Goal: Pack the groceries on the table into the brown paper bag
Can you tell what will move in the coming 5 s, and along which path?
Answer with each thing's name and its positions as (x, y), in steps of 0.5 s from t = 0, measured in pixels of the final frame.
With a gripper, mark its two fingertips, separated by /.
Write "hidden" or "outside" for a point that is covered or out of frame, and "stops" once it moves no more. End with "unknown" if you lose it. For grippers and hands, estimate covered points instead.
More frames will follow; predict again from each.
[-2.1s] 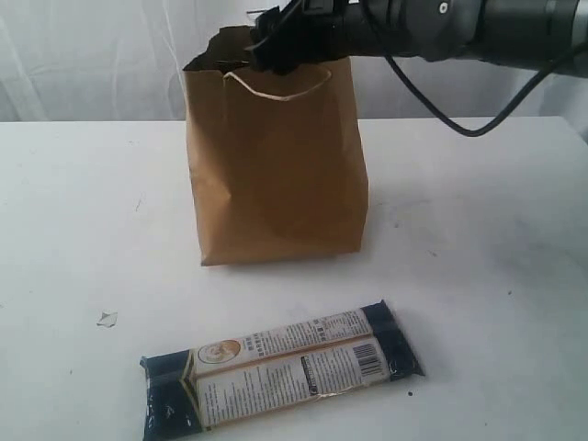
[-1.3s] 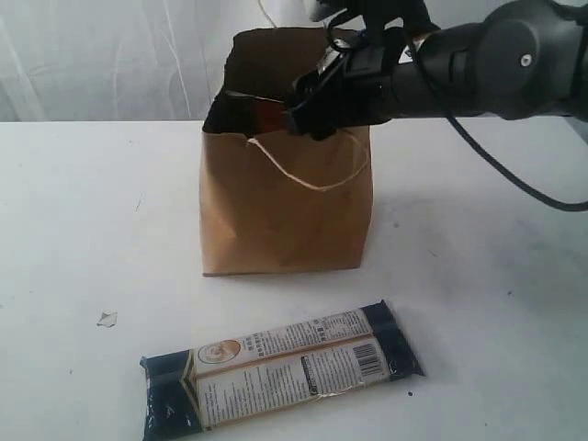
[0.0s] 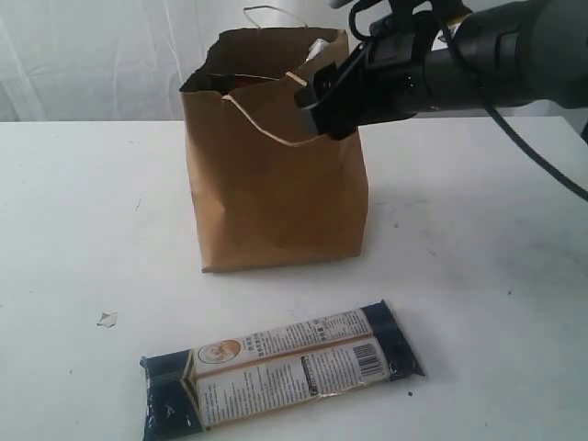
robot's right gripper: (301, 104)/(360, 71) (302, 96)/(362, 64) (304, 78)/(367, 46) (320, 2)/outside (454, 55)/(541, 8) (410, 397)/(408, 292) (314, 401)/(302, 319) (296, 398)/(278, 329) (292, 411)/(271, 333) (288, 414)/(268, 337) (290, 420)/(273, 350)

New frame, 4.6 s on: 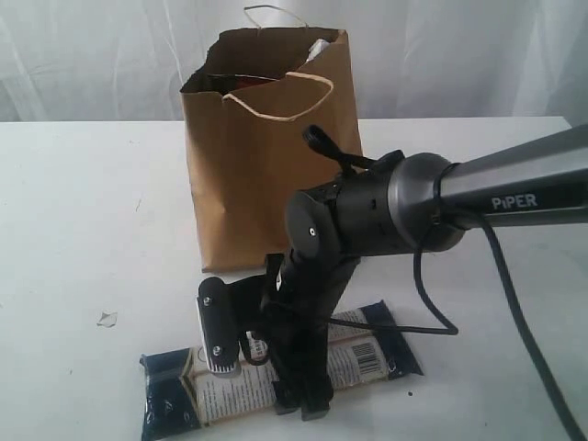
blue and white spaghetti packet: (279, 368) (280, 371) (374, 258) (467, 146) (484, 61) (386, 19) (311, 7) (292, 13) (297, 24) (313, 32) (316, 35)
brown paper bag: (276, 154) (276, 154) (276, 154) (276, 154) (276, 154) (276, 154) (276, 154) (281, 156) (285, 158) stops
robot's right gripper: (289, 415)/(269, 339) (287, 419)/(275, 364) (276, 401)/(282, 364) (315, 265)/(342, 228) outside outside outside outside outside (290, 6)/outside (277, 13)/outside

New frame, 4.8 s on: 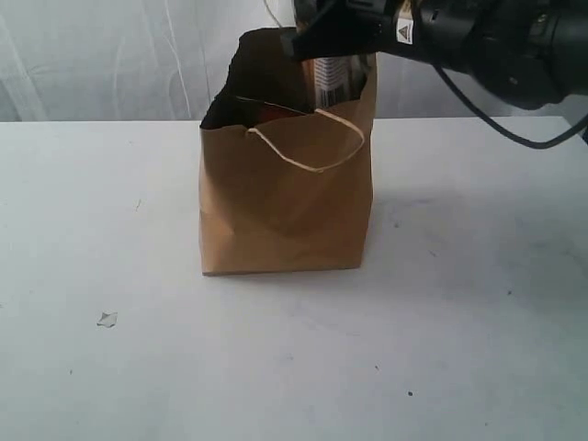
blue and white spaghetti packet: (323, 32) (305, 38) (287, 44) (281, 48) (294, 49) (308, 50) (291, 60) (262, 78) stops
robot's right gripper: (296, 6)/outside (252, 27)/(282, 8) (236, 49)/(260, 20) (269, 33)/(294, 9) (280, 44)/(305, 20) (285, 51)/(312, 30) (275, 68)/(310, 45) (269, 88)/(314, 62) (267, 57)/(316, 30) (339, 26)/(395, 4) (539, 78)/(560, 71)

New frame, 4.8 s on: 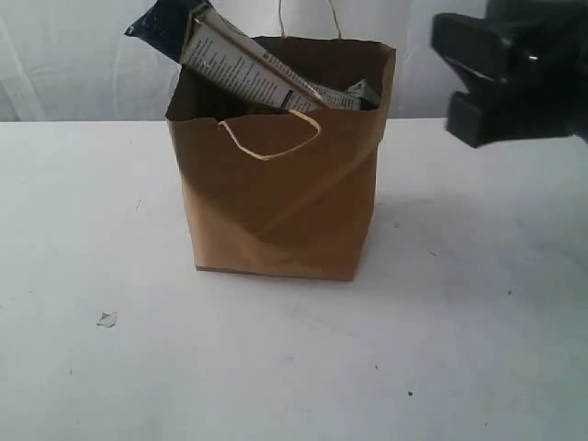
robot's right gripper: (438, 29)/(492, 11) outside outside (540, 374)/(540, 374) (564, 365)/(564, 365) outside outside outside stops

